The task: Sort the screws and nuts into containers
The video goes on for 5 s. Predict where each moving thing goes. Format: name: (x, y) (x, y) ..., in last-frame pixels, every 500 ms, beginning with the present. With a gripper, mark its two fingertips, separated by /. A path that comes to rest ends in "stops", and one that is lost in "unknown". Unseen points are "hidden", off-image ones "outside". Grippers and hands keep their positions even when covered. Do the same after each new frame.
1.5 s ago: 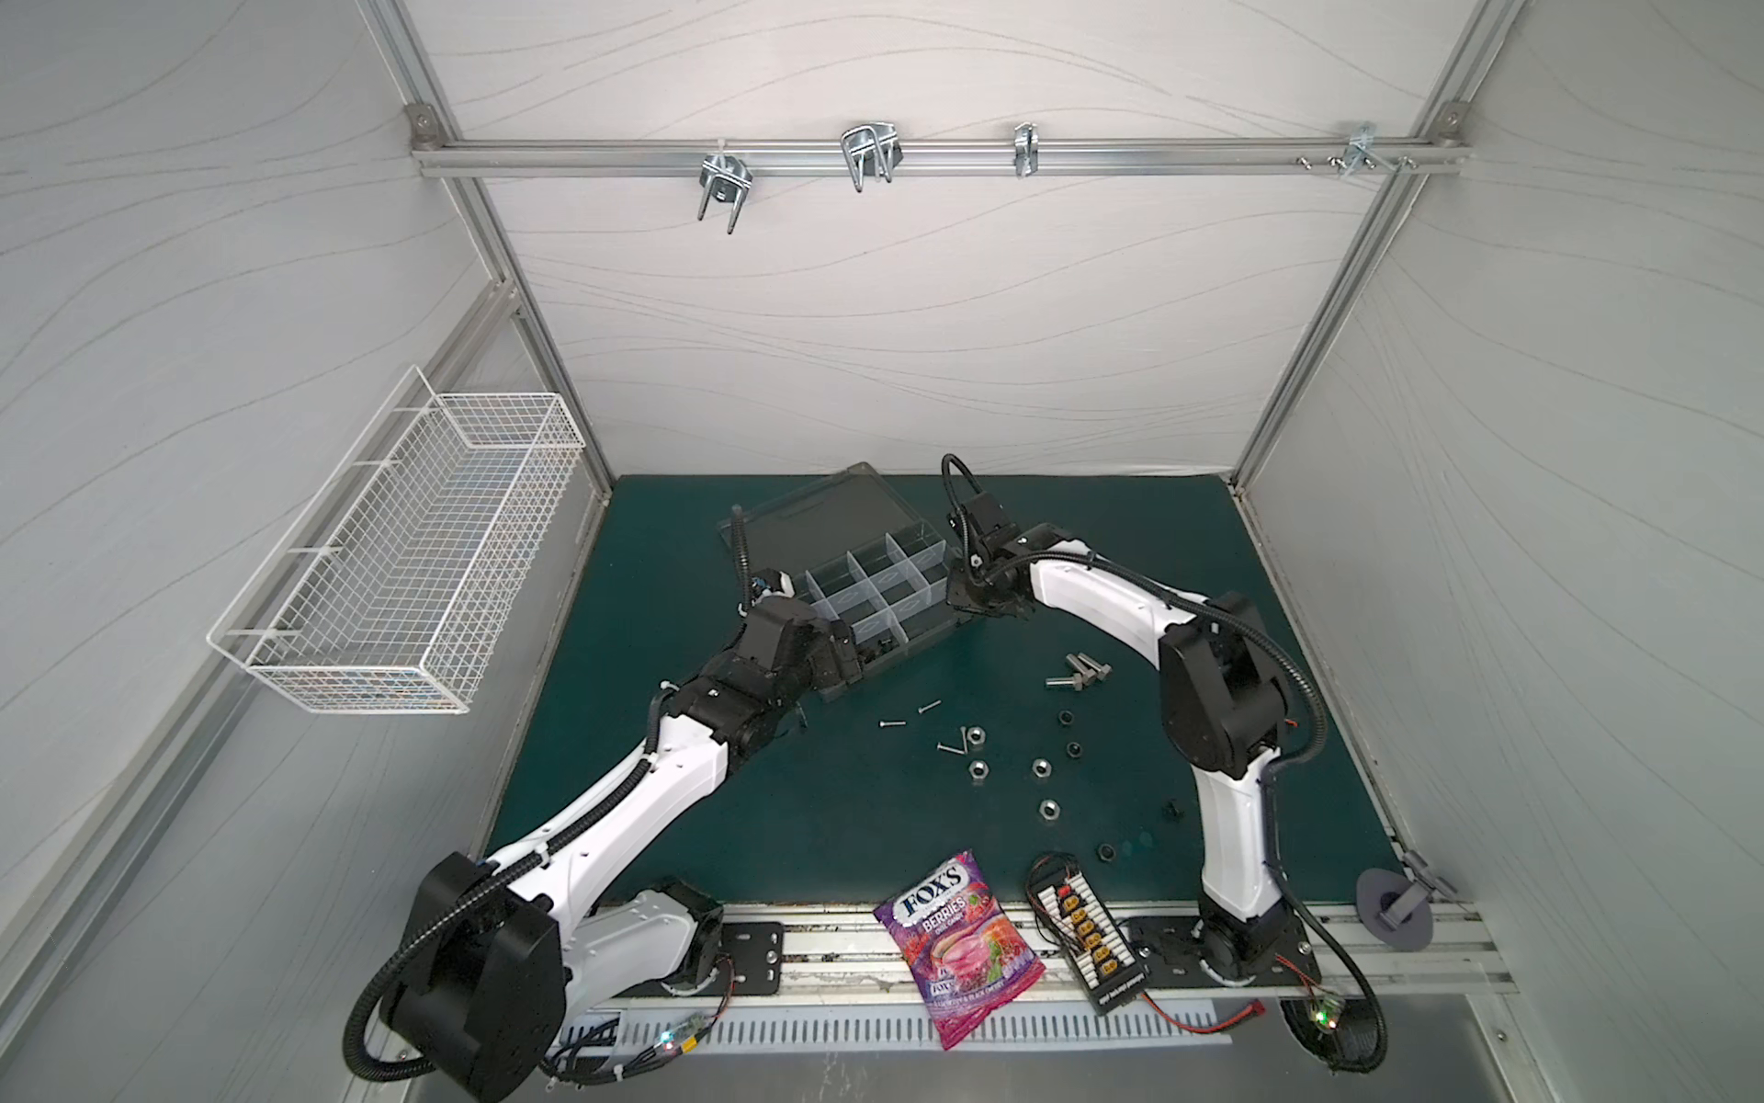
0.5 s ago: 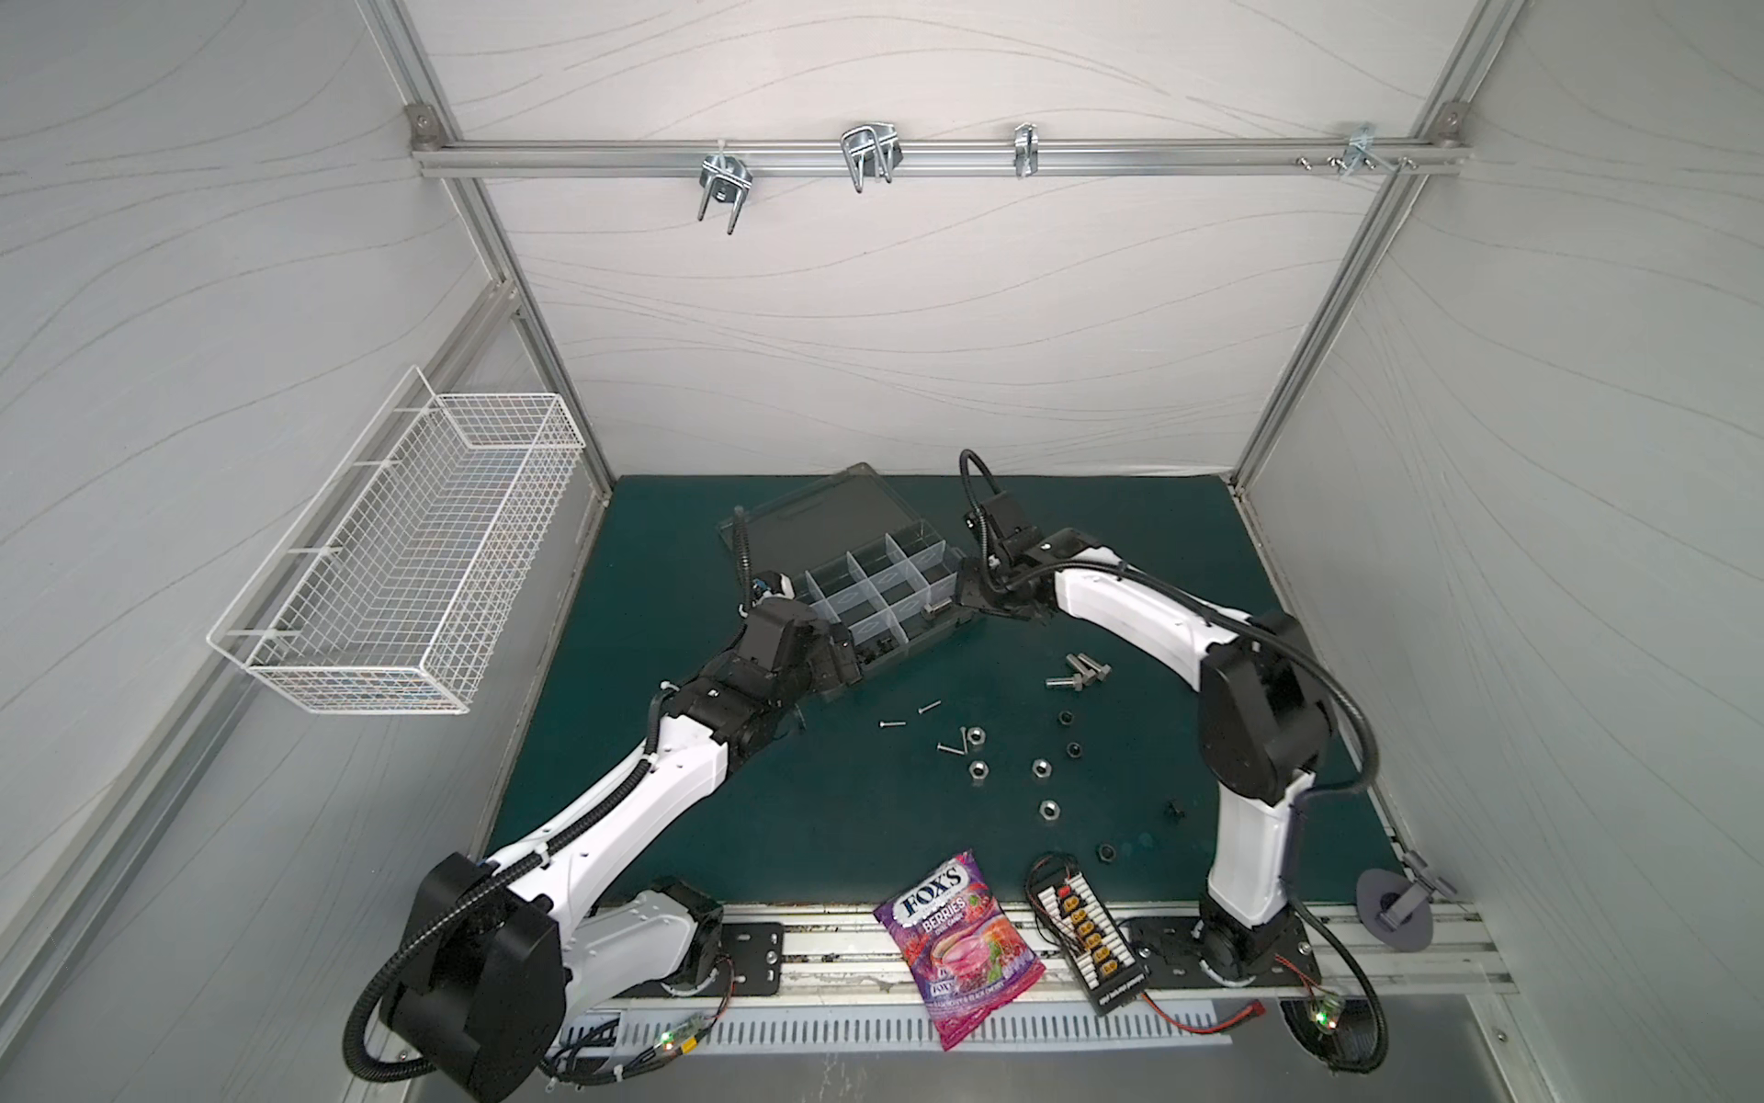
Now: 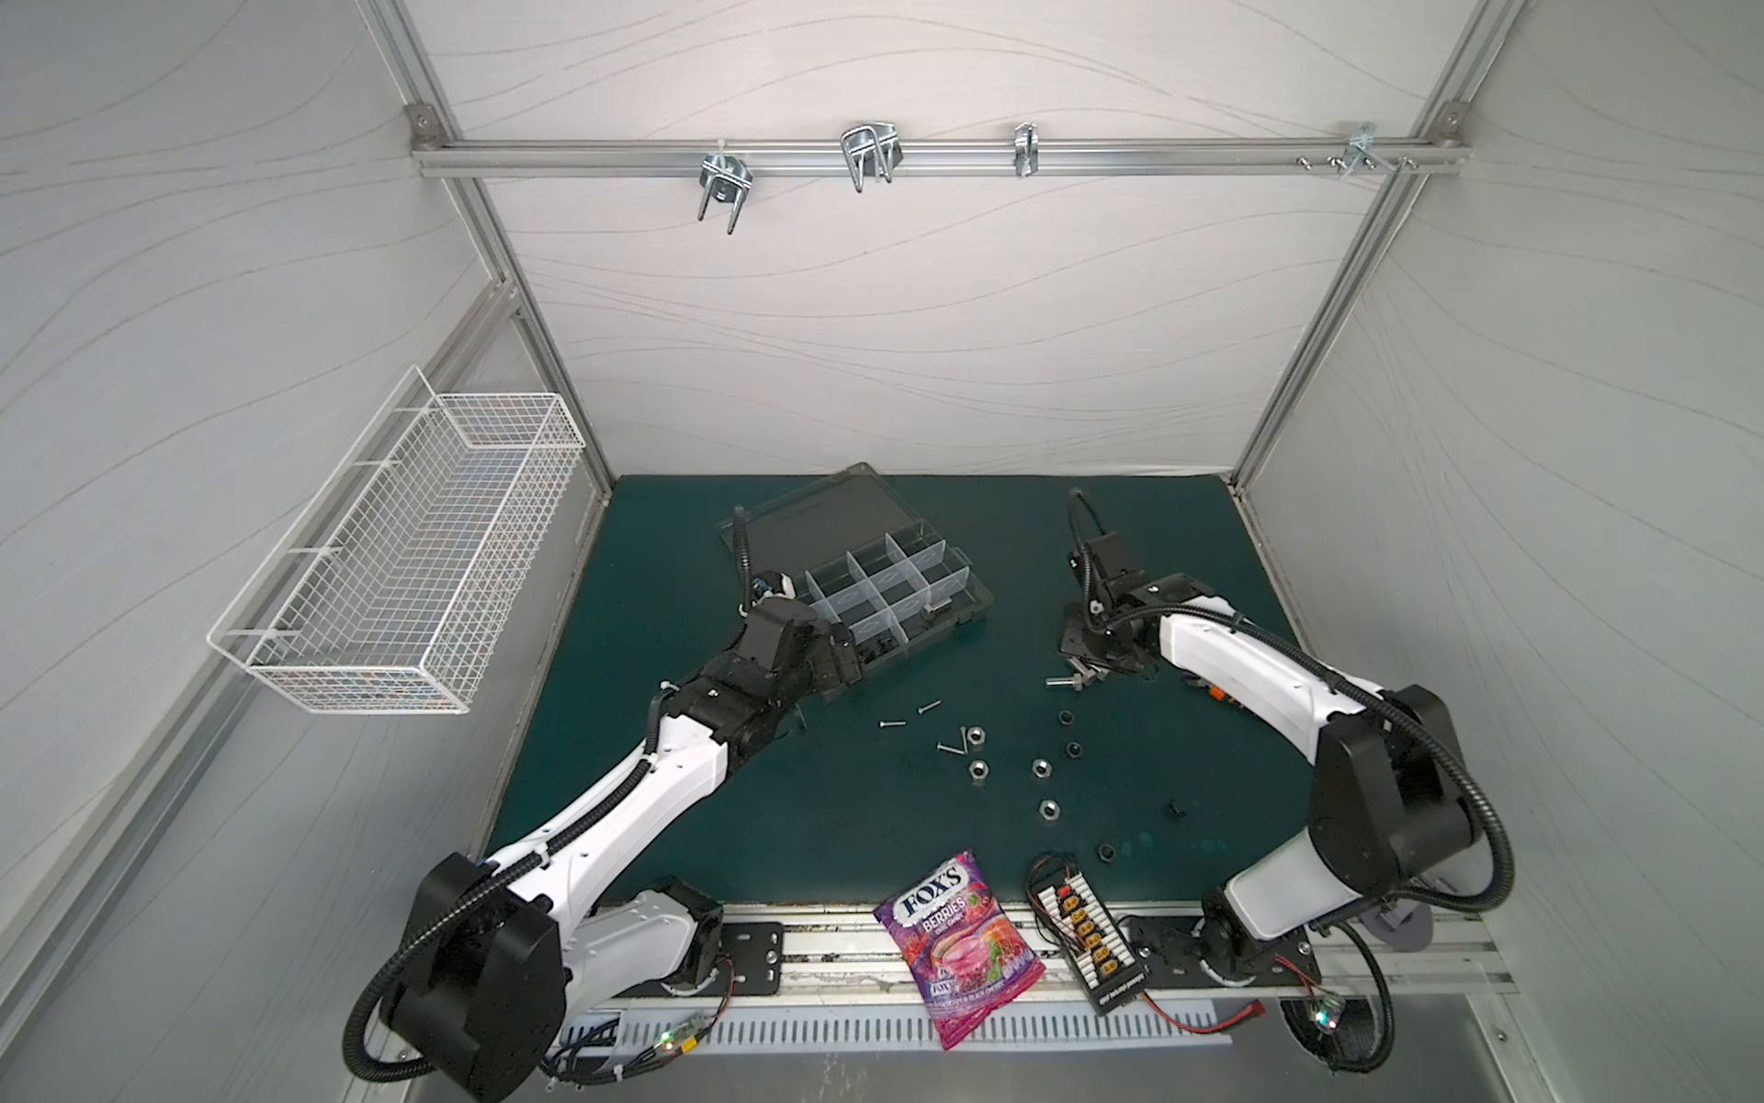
large silver bolt: (1094, 665) (1094, 665) (1094, 665) (1096, 665) (1099, 665) (1102, 665) (1102, 665) hidden (965, 598) stops
right gripper: (1078, 659)/(1094, 651) (1088, 665)/(1103, 655) (1097, 670)/(1110, 659) (1094, 670)/(1108, 659) (1095, 669)/(1107, 659) (1097, 667)/(1105, 659) (1076, 653)/(1085, 645) (1000, 604)/(1009, 595) (971, 599)/(979, 591) stops

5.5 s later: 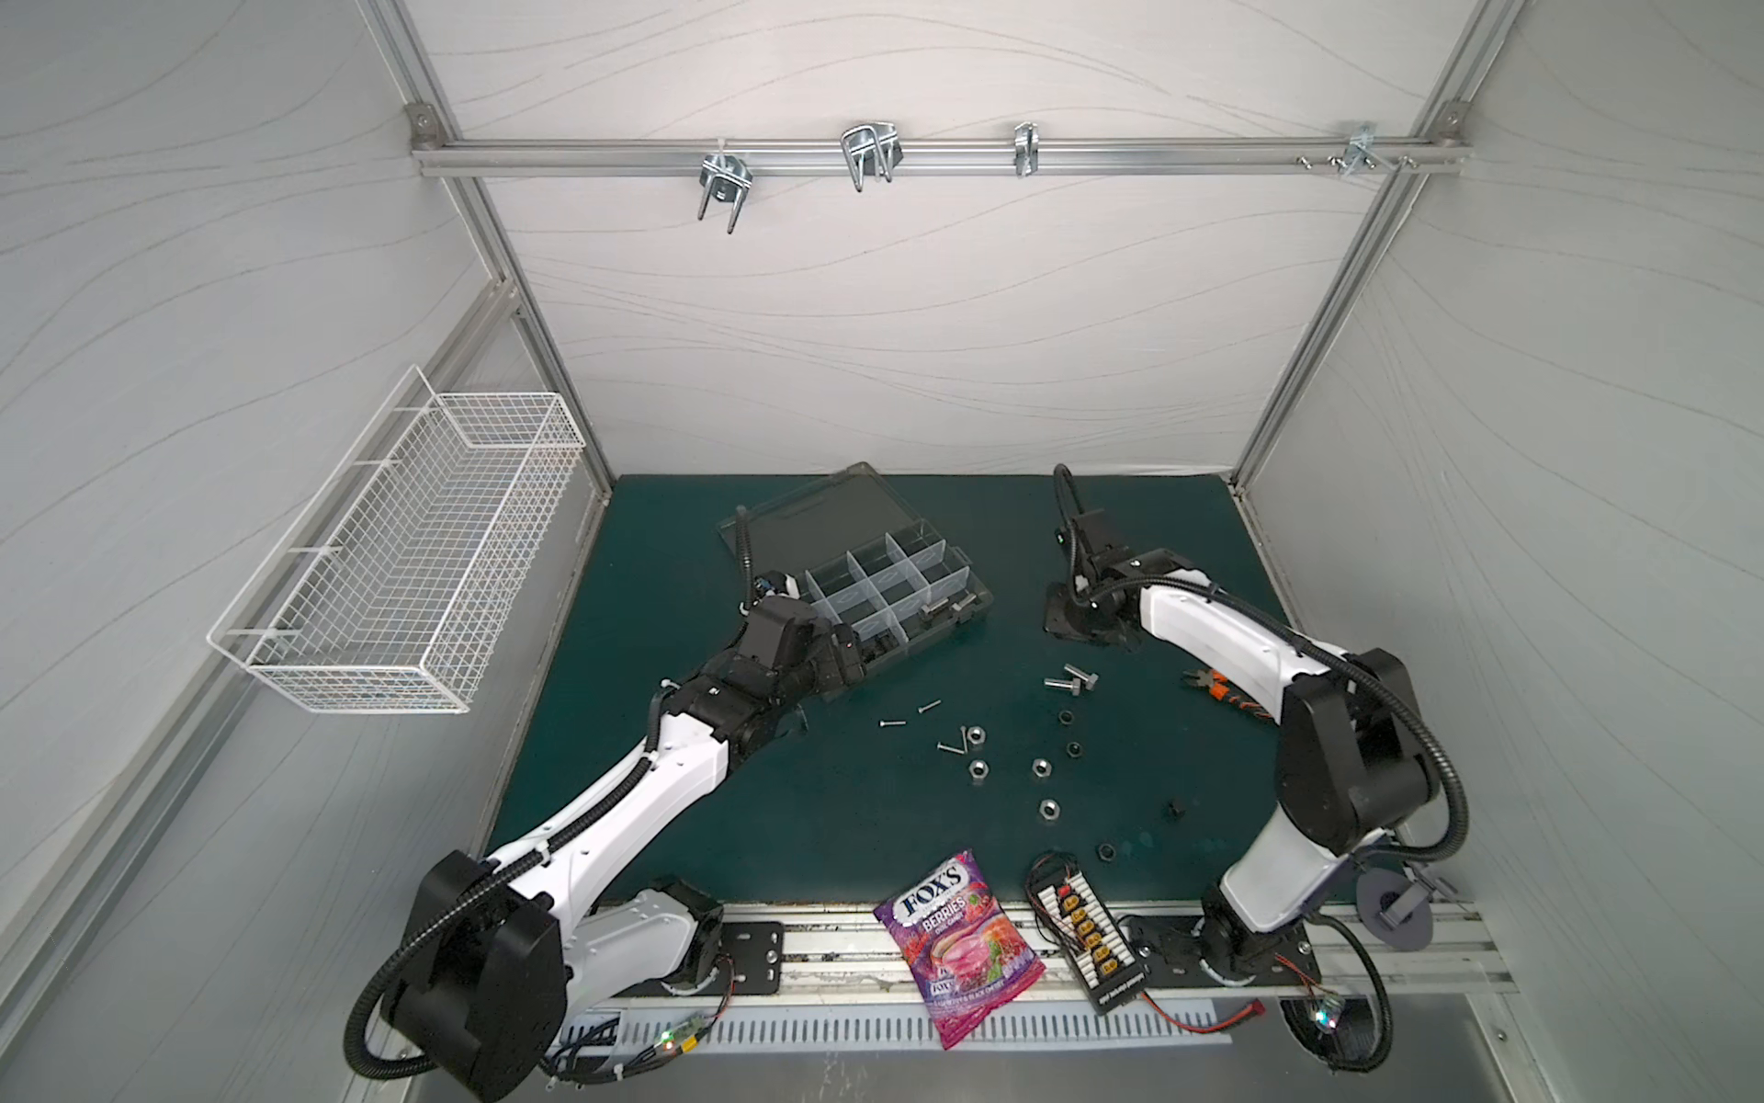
right gripper: (1061, 637)/(1078, 629) (1061, 684)/(1078, 673) (1054, 691)/(1071, 678) (1053, 692)/(1068, 678) (1056, 693)/(1069, 682) (1060, 695)/(1072, 688) (1057, 690)/(1069, 685) (1047, 678)/(1058, 673) (1002, 650)/(1013, 645) (948, 619)/(959, 613) (928, 619)/(942, 611)

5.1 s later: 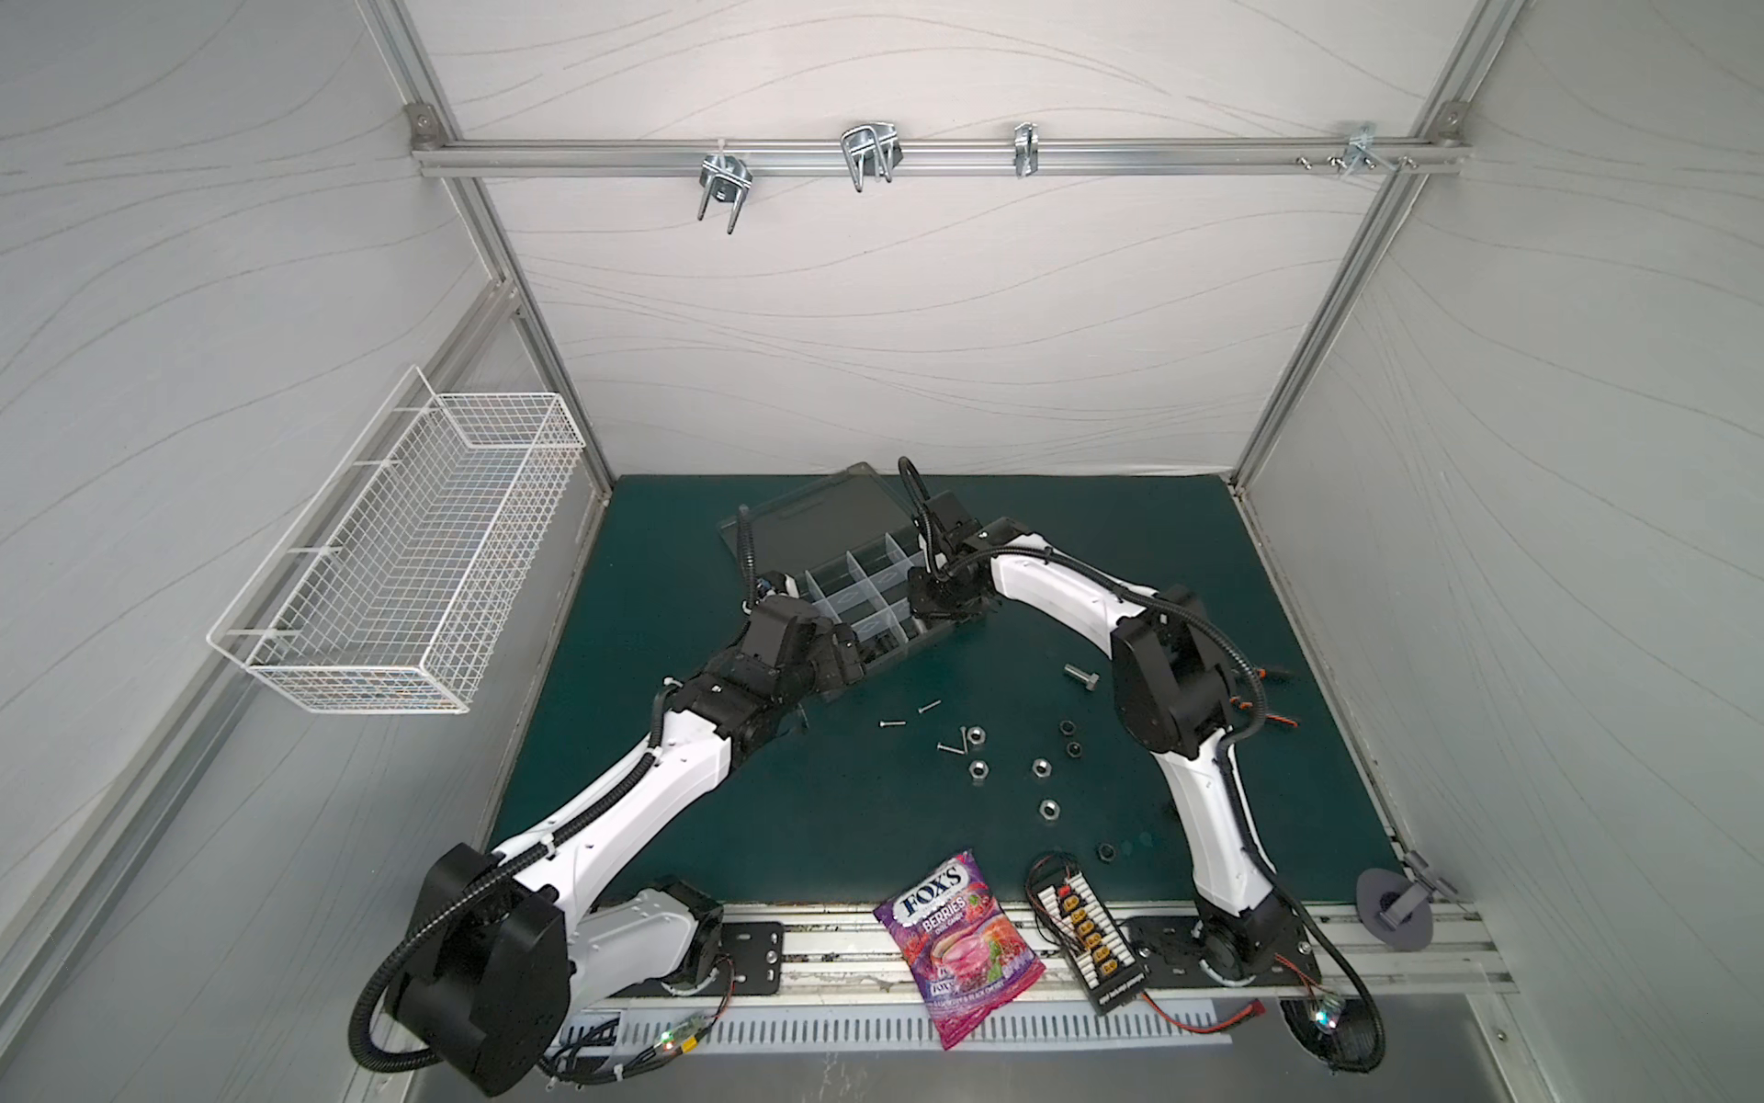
large silver bolt: (1080, 676) (1080, 676) (1080, 676) (1082, 676) (1086, 676) (1083, 672) (1053, 646) (987, 607) hidden (943, 607) (941, 610)
right gripper: (926, 620)/(940, 612) (973, 623)/(989, 615) (1080, 670)/(1096, 662) (1078, 680)/(1094, 672) (1080, 676)/(1092, 670) (1077, 671)/(1088, 666) (1048, 644)/(1059, 639) (977, 605)/(988, 600) (943, 598)/(954, 593) (937, 604)/(948, 598) (950, 603)/(963, 596)

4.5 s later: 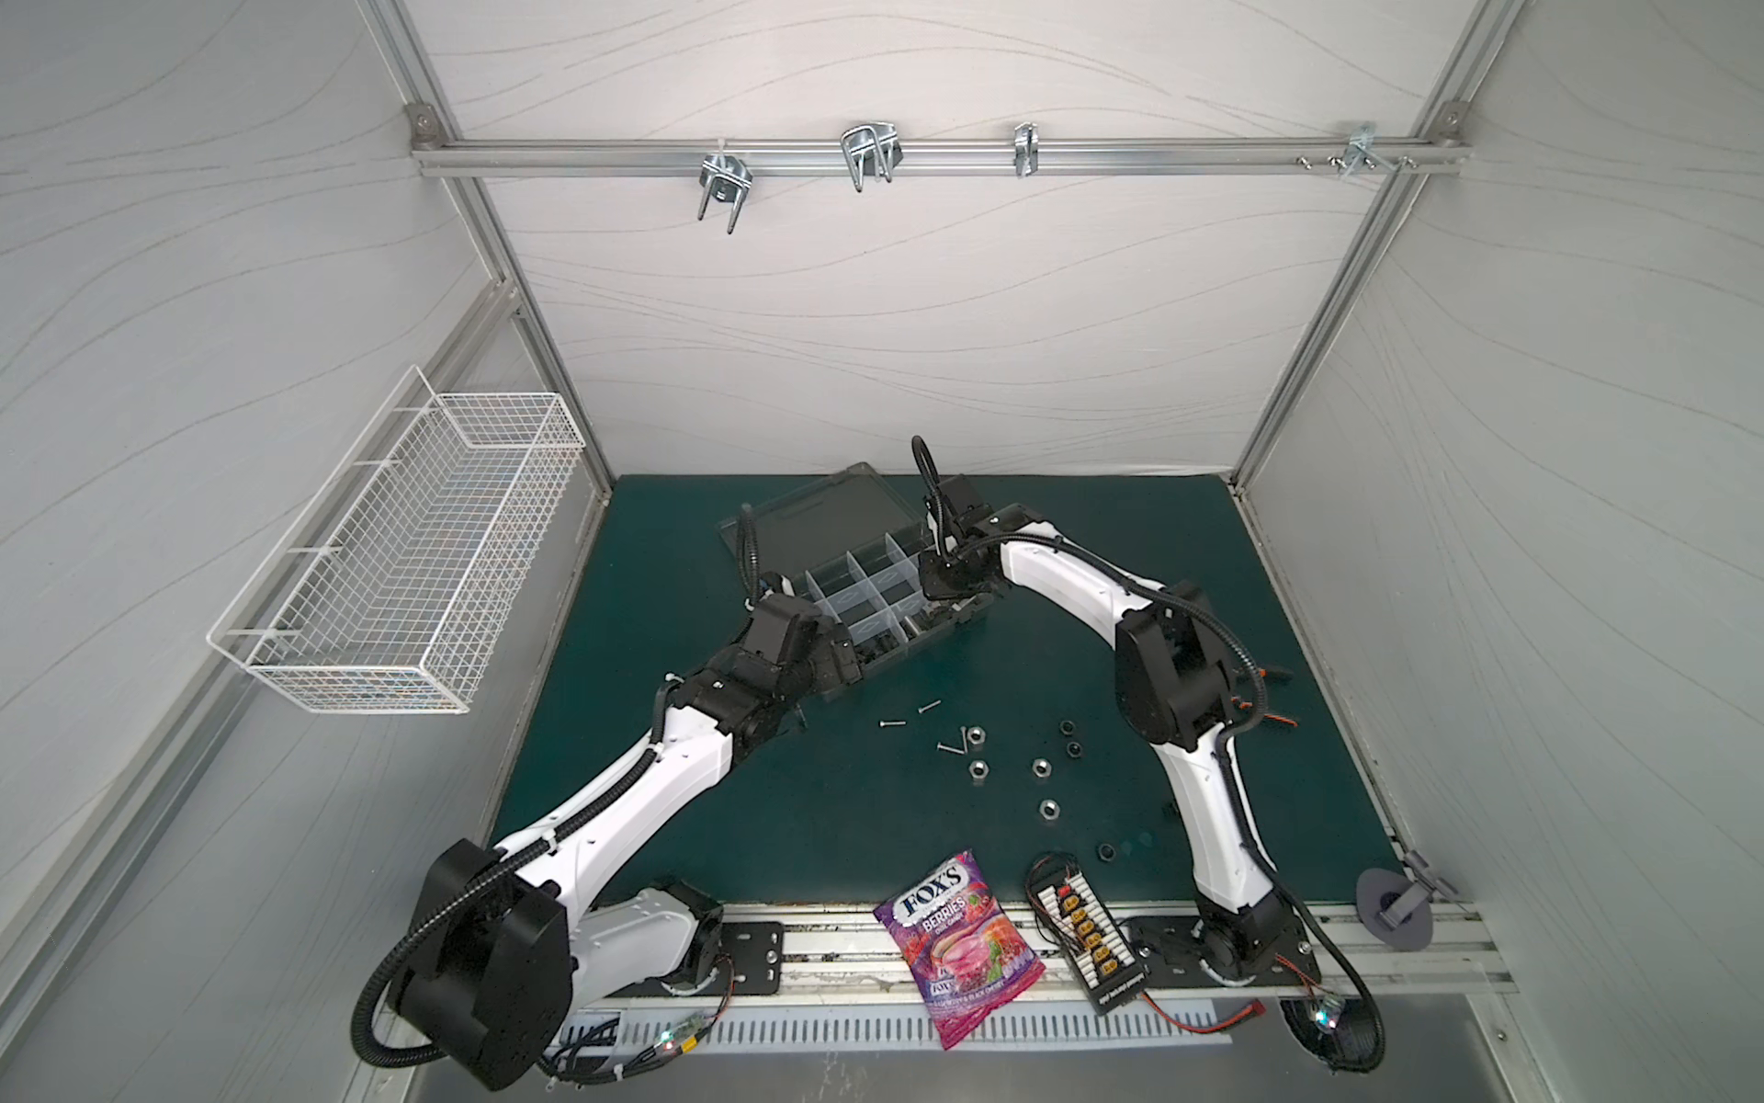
left gripper: (816, 678)/(835, 684) (818, 681)/(838, 686) (821, 683)/(840, 689) (858, 694)/(876, 703) (904, 706)/(921, 720) (913, 703)/(927, 719) stops
right gripper: (937, 604)/(948, 598) (950, 603)/(963, 596) (962, 601)/(978, 593) (1028, 618)/(1046, 612) (1108, 640)/(1127, 637) (1115, 641)/(1134, 638) stops

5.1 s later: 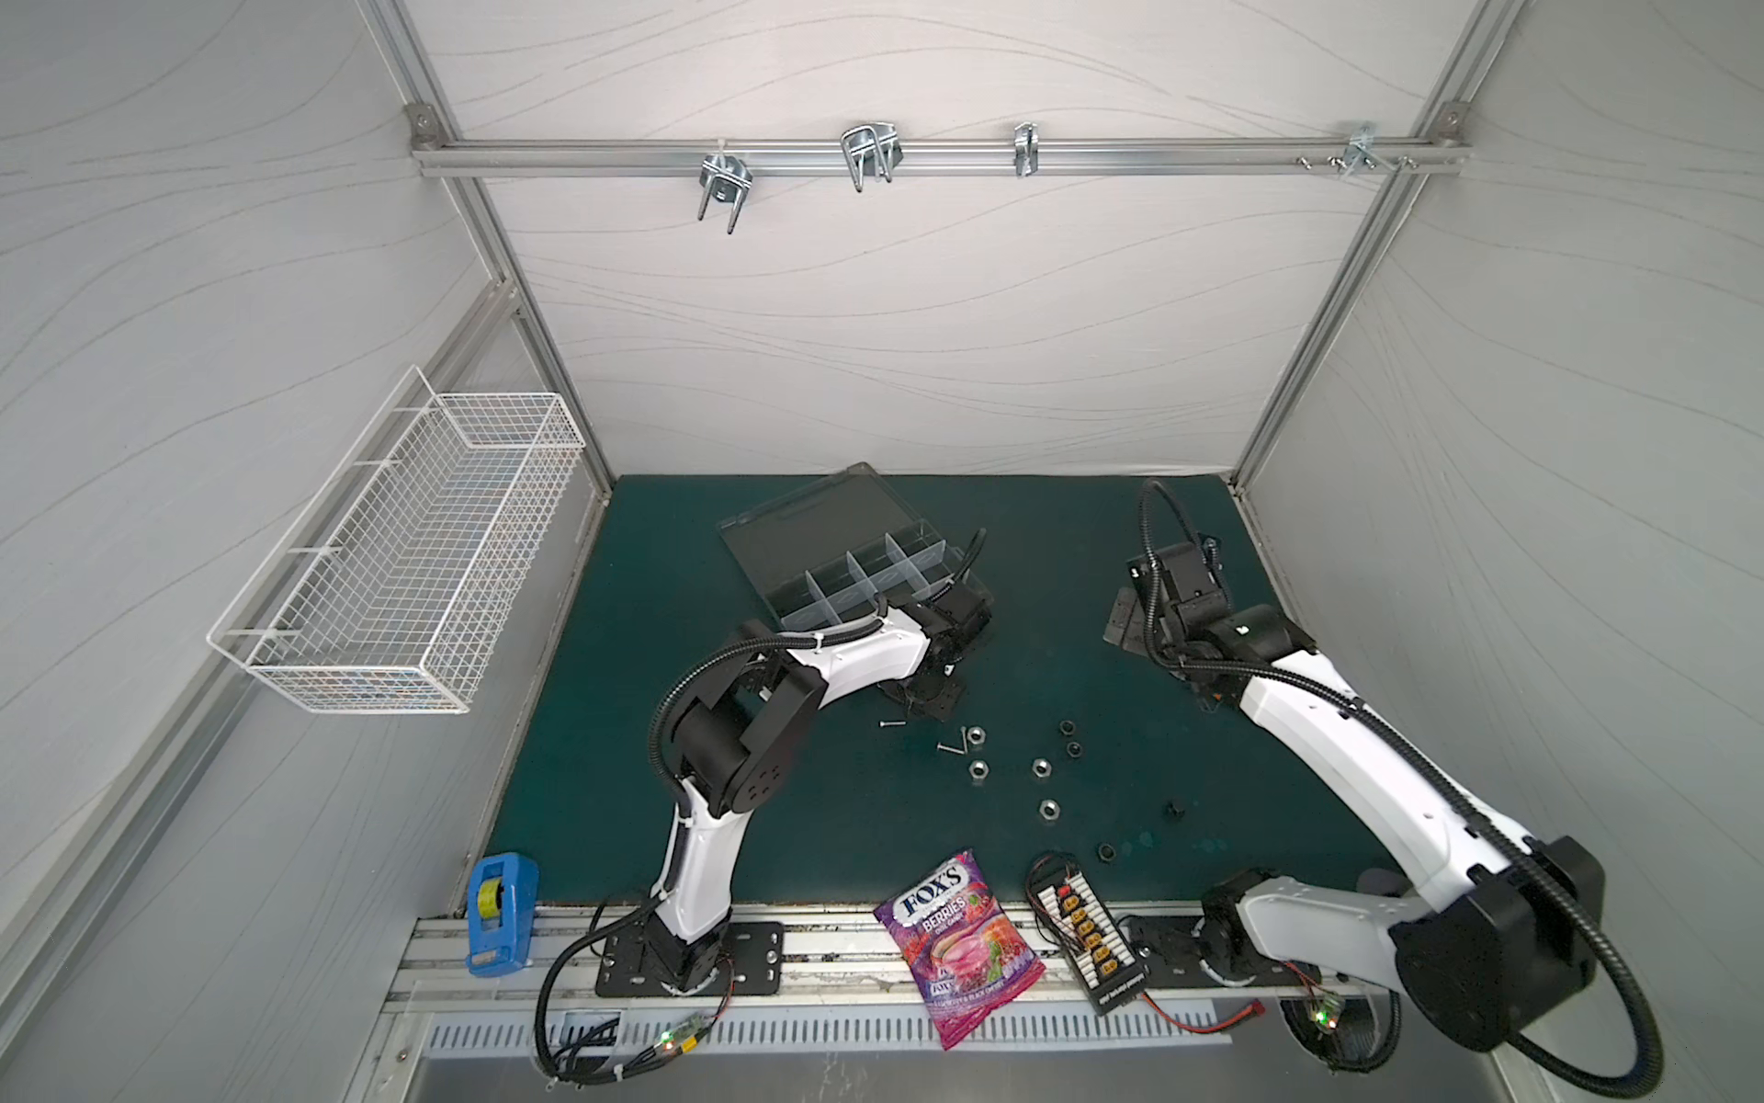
left gripper: (921, 706)/(926, 711) (921, 698)/(926, 704) (908, 675)/(914, 681) (881, 639)/(887, 643) (856, 610)/(862, 613) (854, 605)/(864, 610) (854, 629)/(868, 634) (864, 679)/(877, 687) (876, 716)/(889, 728) stops

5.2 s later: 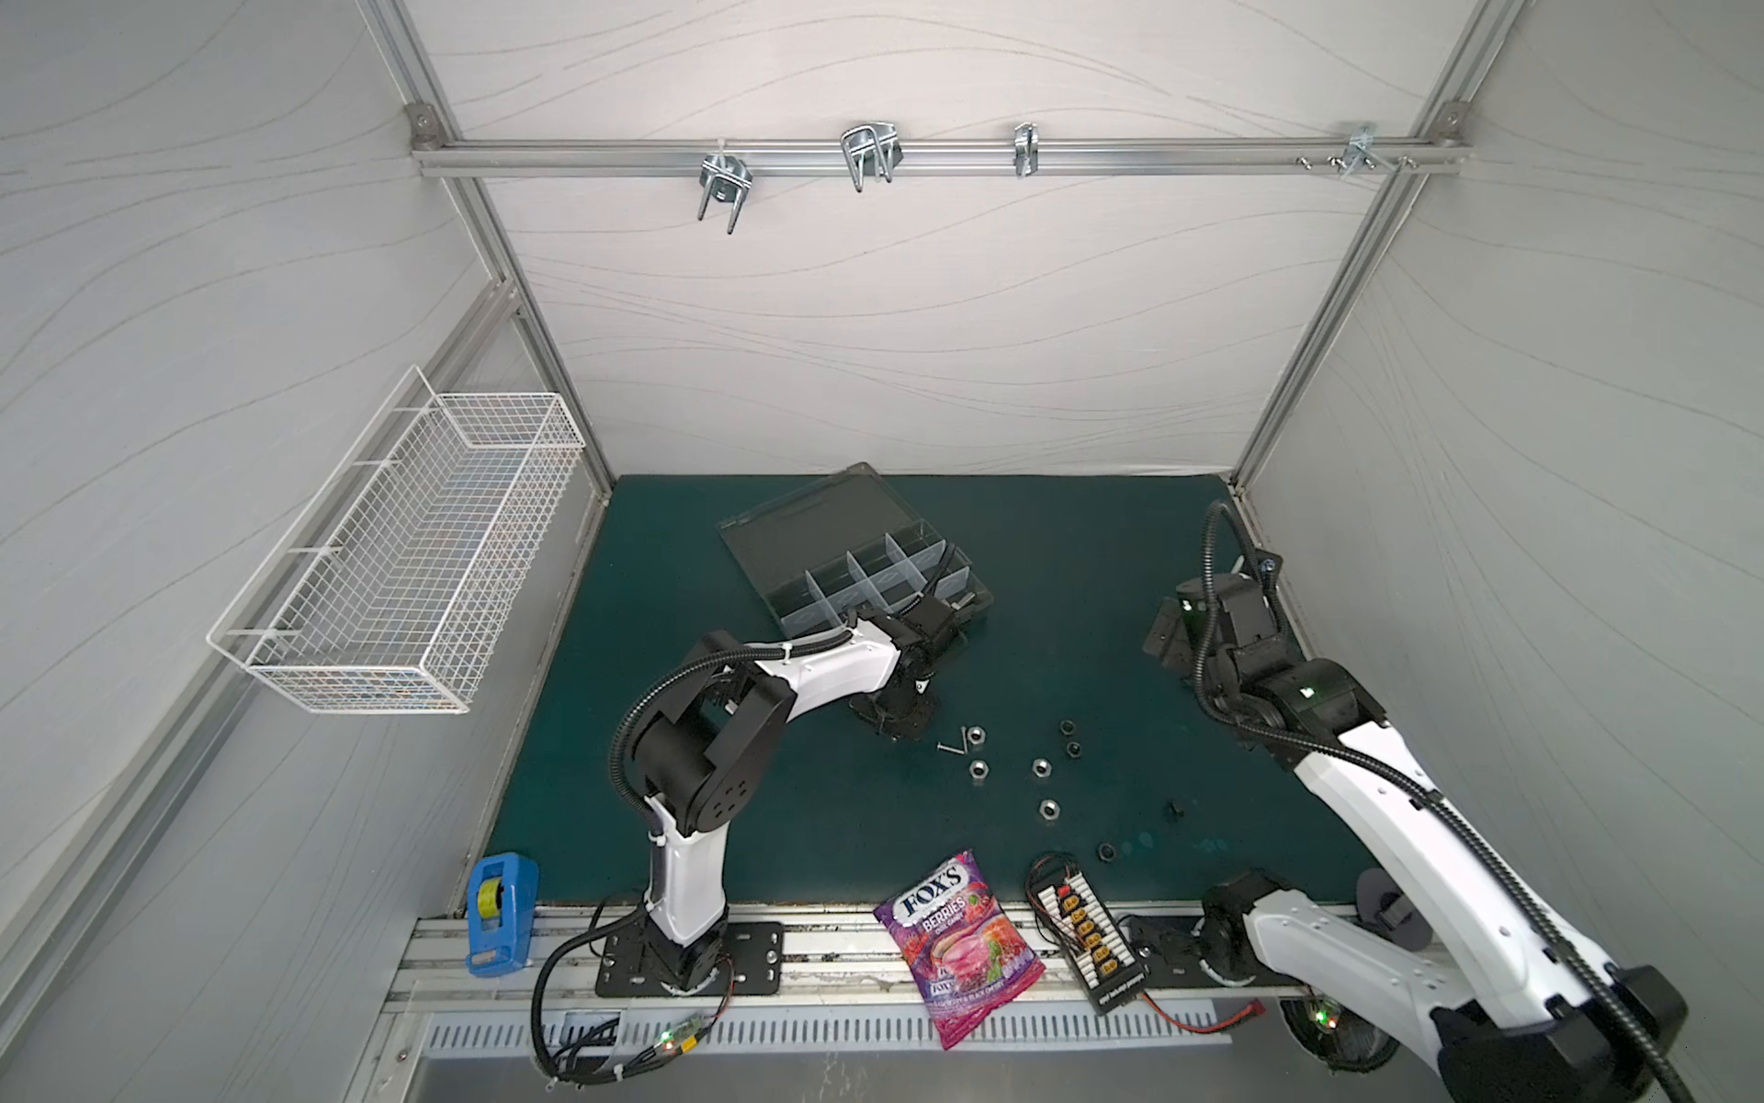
left gripper: (887, 720)/(890, 728) (887, 722)/(890, 728) (893, 698)/(896, 703) (865, 609)/(871, 612) (857, 601)/(863, 604) (852, 601)/(857, 604) (849, 604)/(860, 607) (843, 612)/(857, 615) (885, 689)/(899, 698) (918, 733)/(932, 742) (934, 747)/(948, 756)

